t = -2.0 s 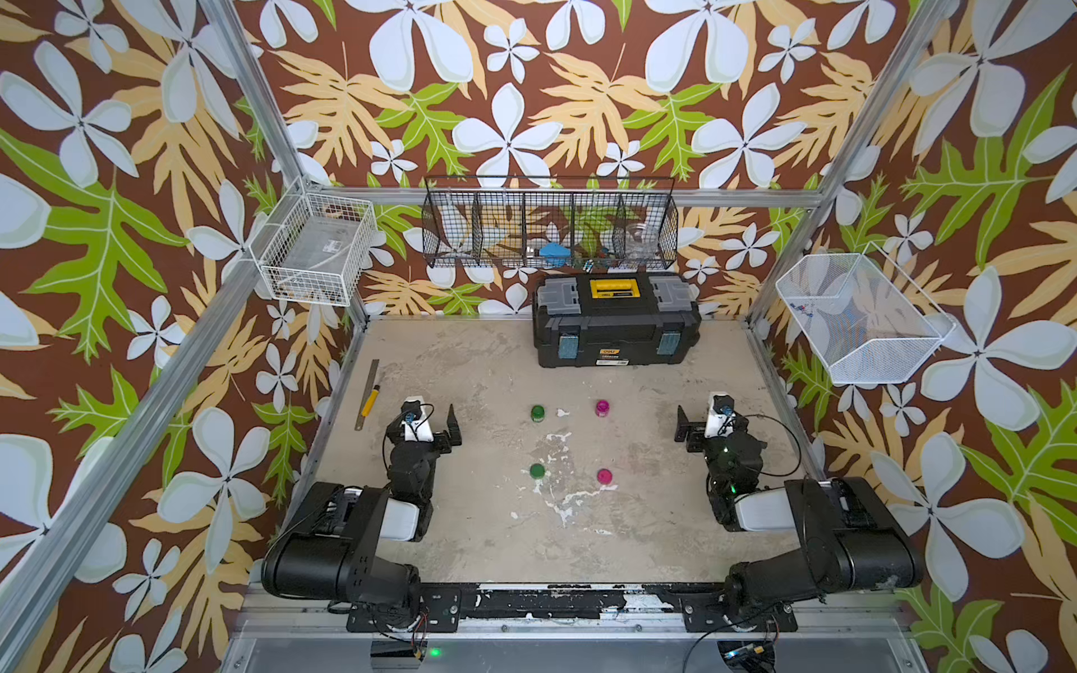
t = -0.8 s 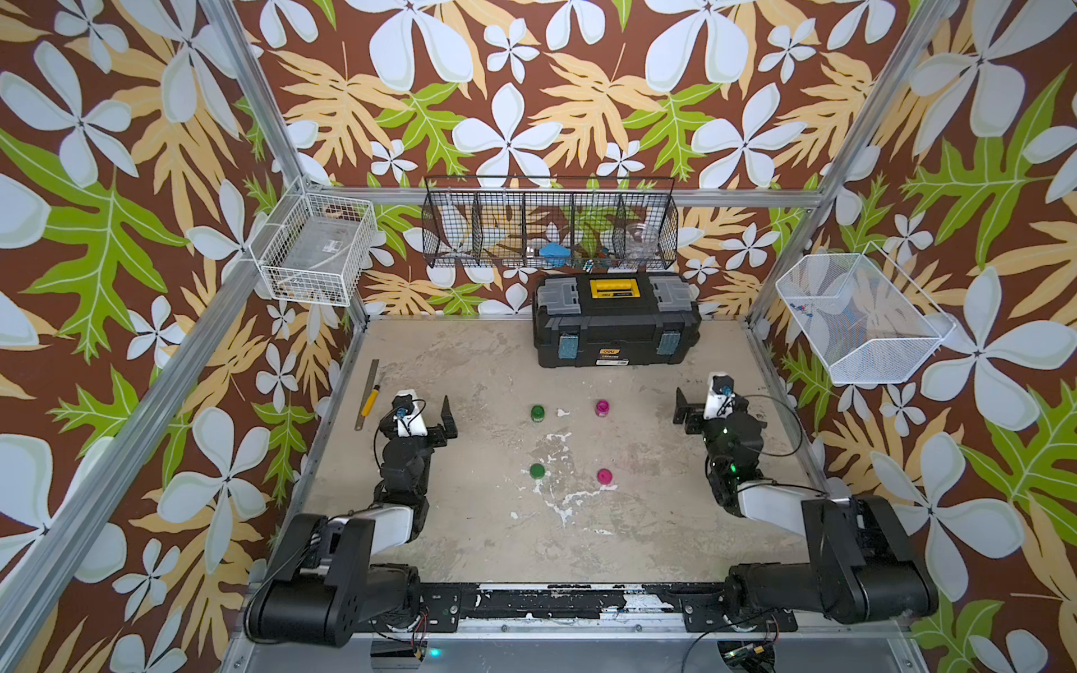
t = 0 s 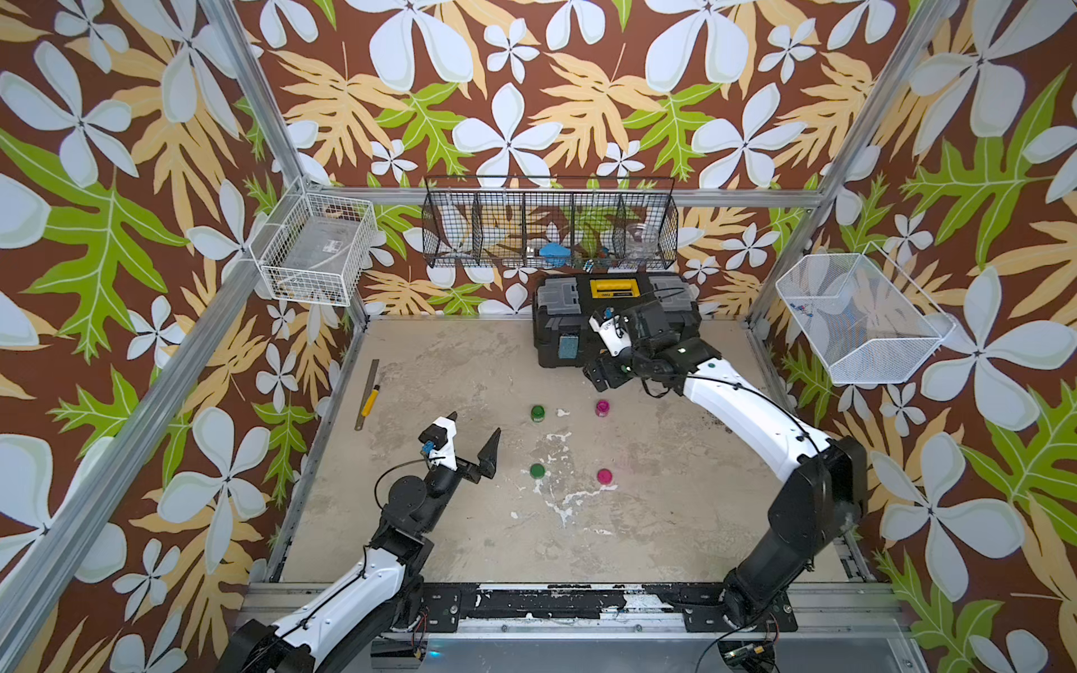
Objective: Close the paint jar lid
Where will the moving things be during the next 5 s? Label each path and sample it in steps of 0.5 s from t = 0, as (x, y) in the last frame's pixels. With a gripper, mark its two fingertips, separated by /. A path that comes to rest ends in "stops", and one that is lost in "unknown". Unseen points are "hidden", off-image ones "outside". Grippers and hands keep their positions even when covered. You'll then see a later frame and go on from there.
robot's left gripper: (457, 414)/(499, 430) (469, 417)/(508, 442) (472, 418)/(510, 444) (474, 422)/(511, 447) (474, 422)/(511, 447) (474, 421)/(512, 446) (487, 425)/(522, 454) (515, 425)/(545, 457) (525, 427)/(553, 457) (531, 430)/(551, 452) (532, 430)/(547, 446)
robot's right gripper: (585, 372)/(617, 353) (540, 415)/(563, 393) (531, 420)/(552, 402) (529, 423)/(546, 409) (529, 421)/(542, 411) (530, 420)/(540, 412) (545, 404)/(554, 397) (553, 407)/(563, 399) (551, 431)/(560, 423) (539, 441)/(547, 432) (534, 444)/(542, 435)

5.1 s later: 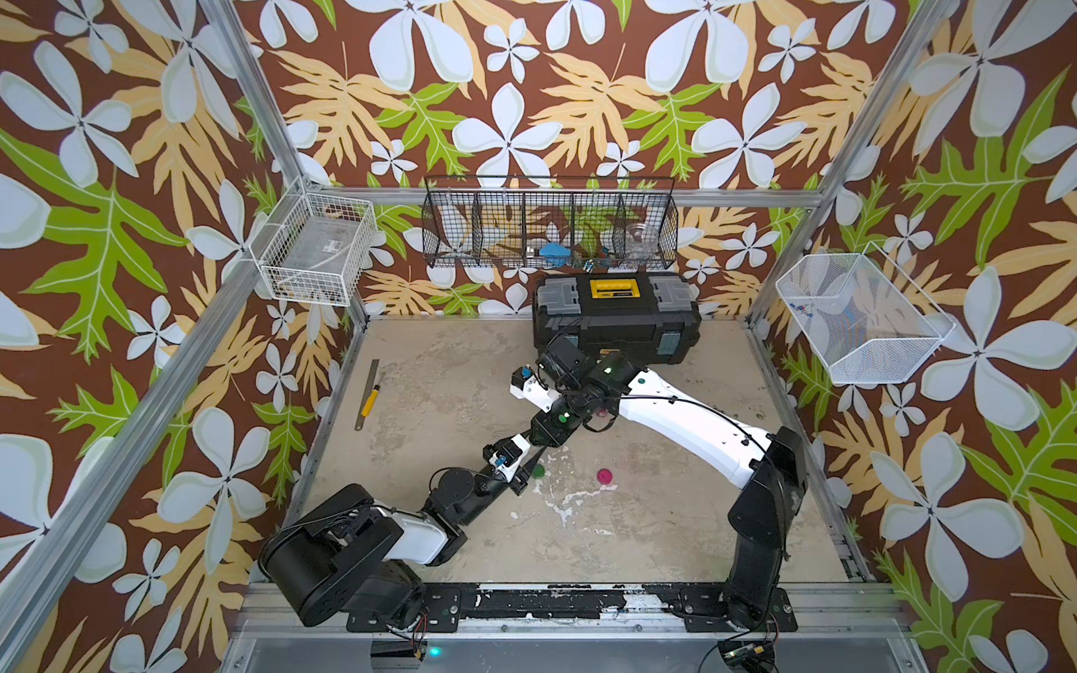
green paint jar: hidden hidden hidden (530, 431) (512, 425) (491, 418) (477, 417) (477, 417) (478, 417) (483, 418) (504, 423)
robot's left gripper: (532, 431)/(547, 446) (532, 432)/(544, 444) (532, 432)/(543, 444) (528, 430)/(540, 441) (507, 423)/(520, 431) (483, 419)/(498, 425) (473, 418)/(488, 423) (473, 418)/(488, 423) (473, 418)/(489, 423) (478, 419)/(493, 424) (500, 422)/(513, 430)
robot's right gripper: (533, 443)/(541, 434) (531, 443)/(540, 434) (530, 443)/(539, 434) (532, 424)/(551, 407) (569, 438)/(592, 423) (542, 469)/(563, 451) (530, 480)/(549, 462) (531, 481)/(546, 467) (532, 477)/(545, 465) (534, 475)/(544, 466) (559, 443)/(569, 434)

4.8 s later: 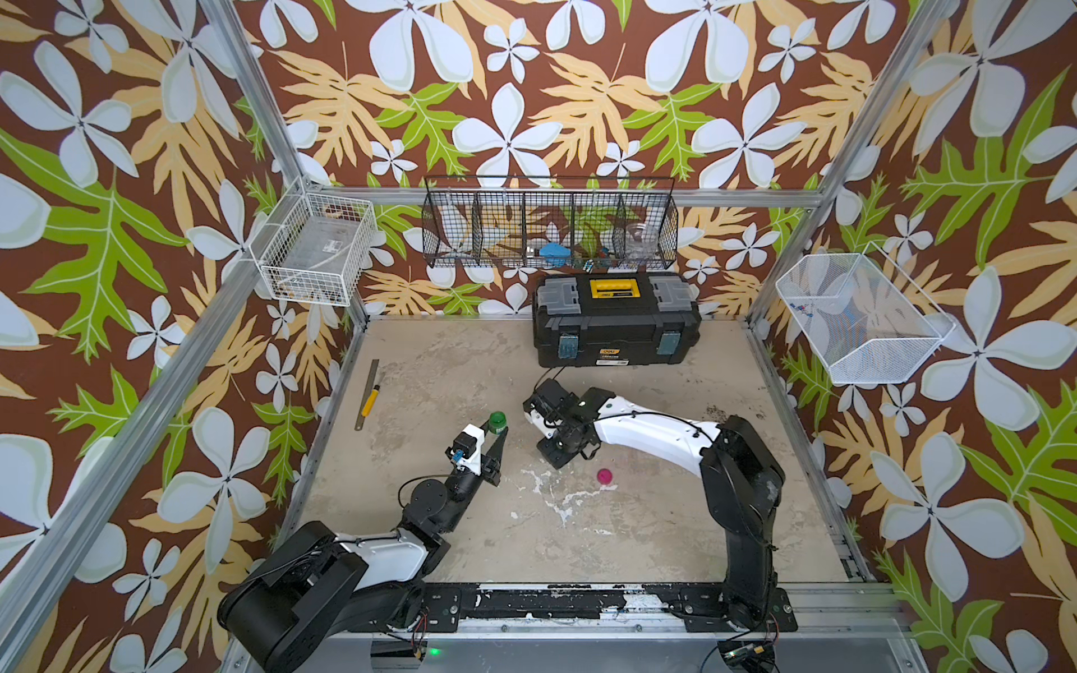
green paint jar: (496, 421) (518, 427) (530, 434) (536, 438) stops
robot's left gripper: (492, 421)/(506, 428) (514, 425)/(526, 435) (526, 433)/(537, 443) (533, 436)/(543, 447) stops
robot's right gripper: (549, 459)/(560, 450) (554, 425)/(565, 416) (545, 425)/(555, 415) (539, 432)/(548, 422) (536, 439)/(545, 429) (536, 441)/(546, 432) (536, 439)/(545, 429) (534, 443)/(545, 431) (531, 443)/(547, 426) (542, 425)/(563, 406) (542, 429)/(563, 411)

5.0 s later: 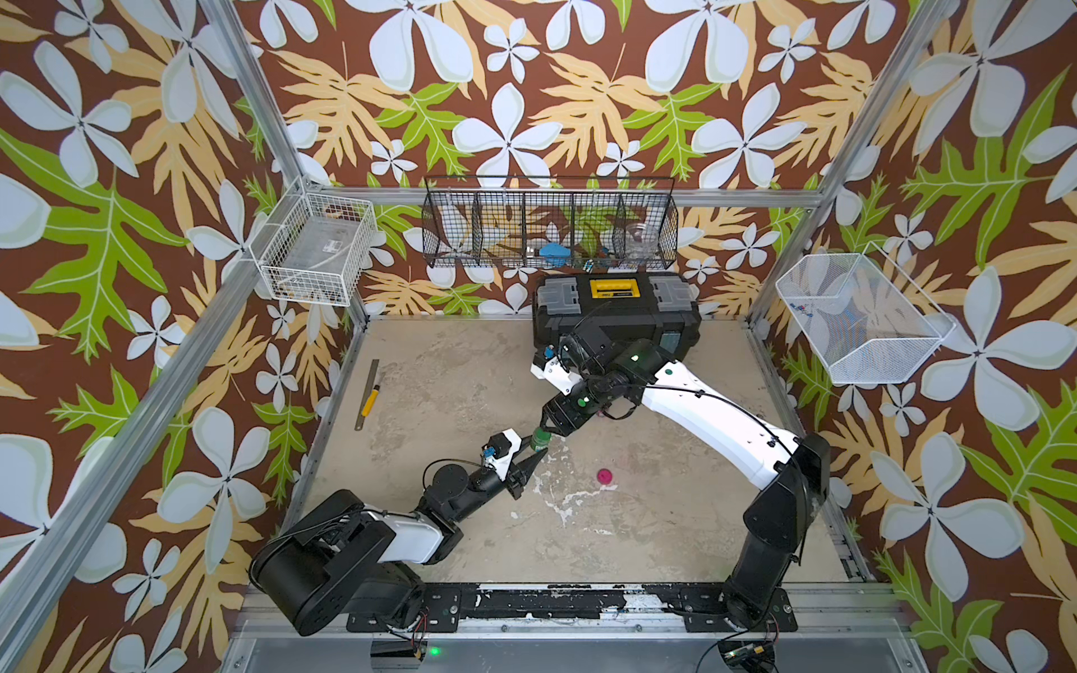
robot's right gripper: (542, 429)/(563, 411) (539, 428)/(559, 412) (538, 423)/(558, 406) (535, 433)/(555, 416) (540, 421)/(560, 402) (542, 440)/(546, 406) (546, 451)/(539, 416) (541, 448)/(536, 423) (541, 445)/(537, 426) stops

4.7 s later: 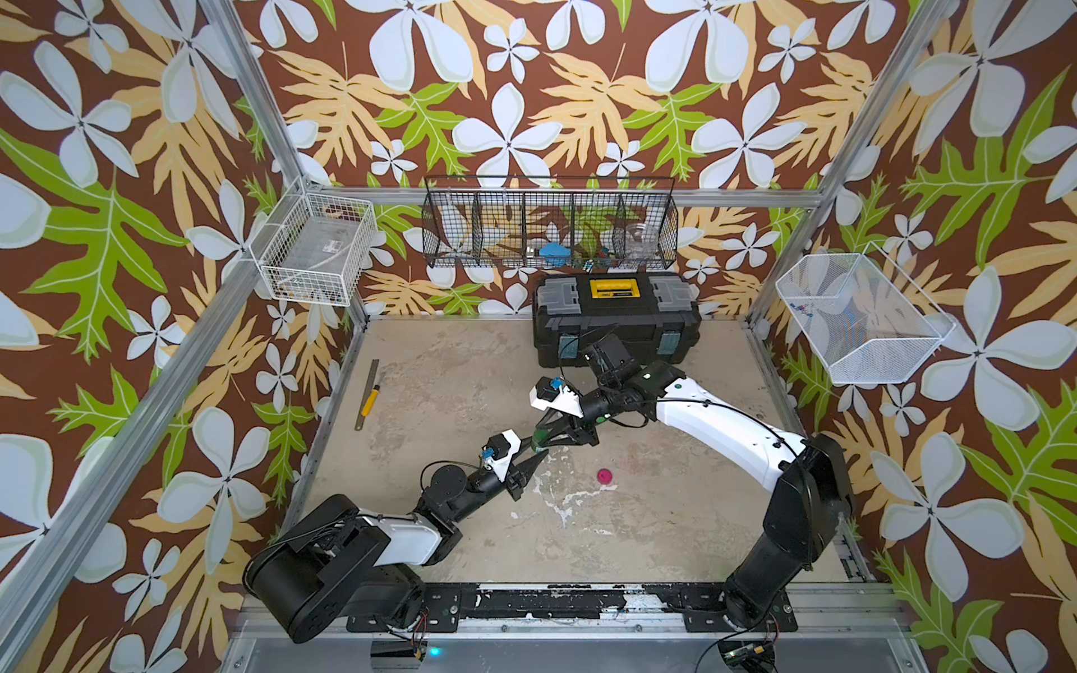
robot's right gripper: (540, 445)/(538, 431) (535, 444)/(537, 431) (530, 436)/(539, 426) (526, 440)/(538, 432) (517, 438)/(541, 424) (537, 426)/(551, 391) (552, 445)/(540, 405) (543, 451)/(532, 419) (539, 449)/(531, 427) stops

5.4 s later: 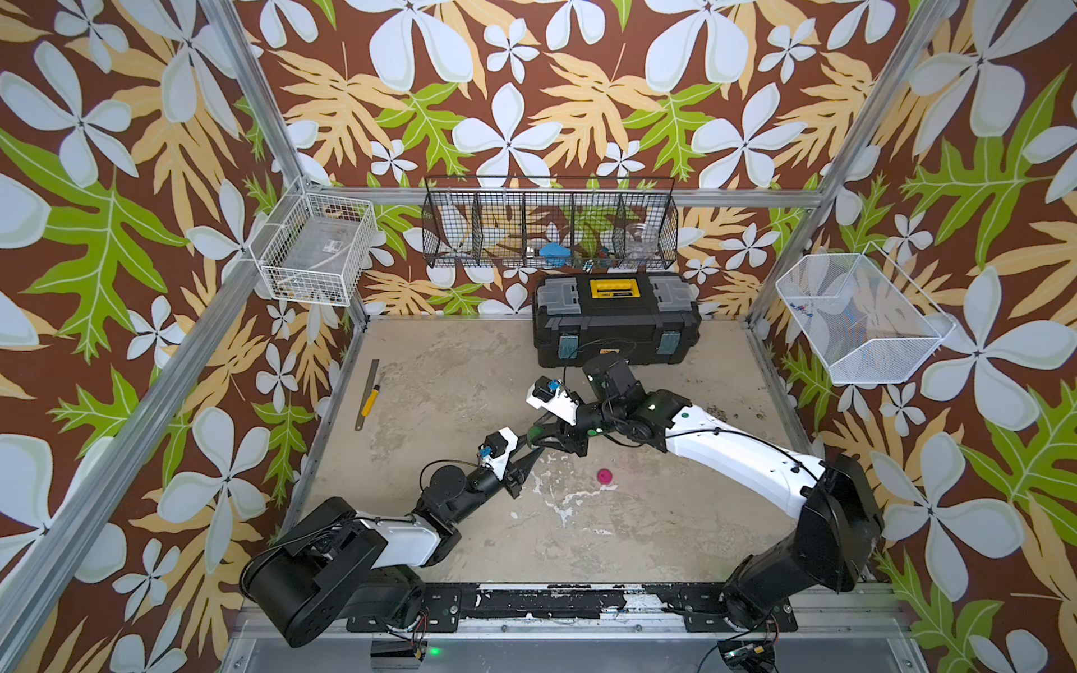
robot's right gripper: (532, 441)/(535, 429) (531, 436)/(541, 426) (528, 434)/(544, 427) (549, 412)/(578, 389) (554, 427)/(545, 392) (544, 452)/(527, 423) (540, 448)/(529, 428) (538, 446)/(532, 433) (528, 440)/(532, 426) (524, 437)/(537, 429) (522, 436)/(546, 422)

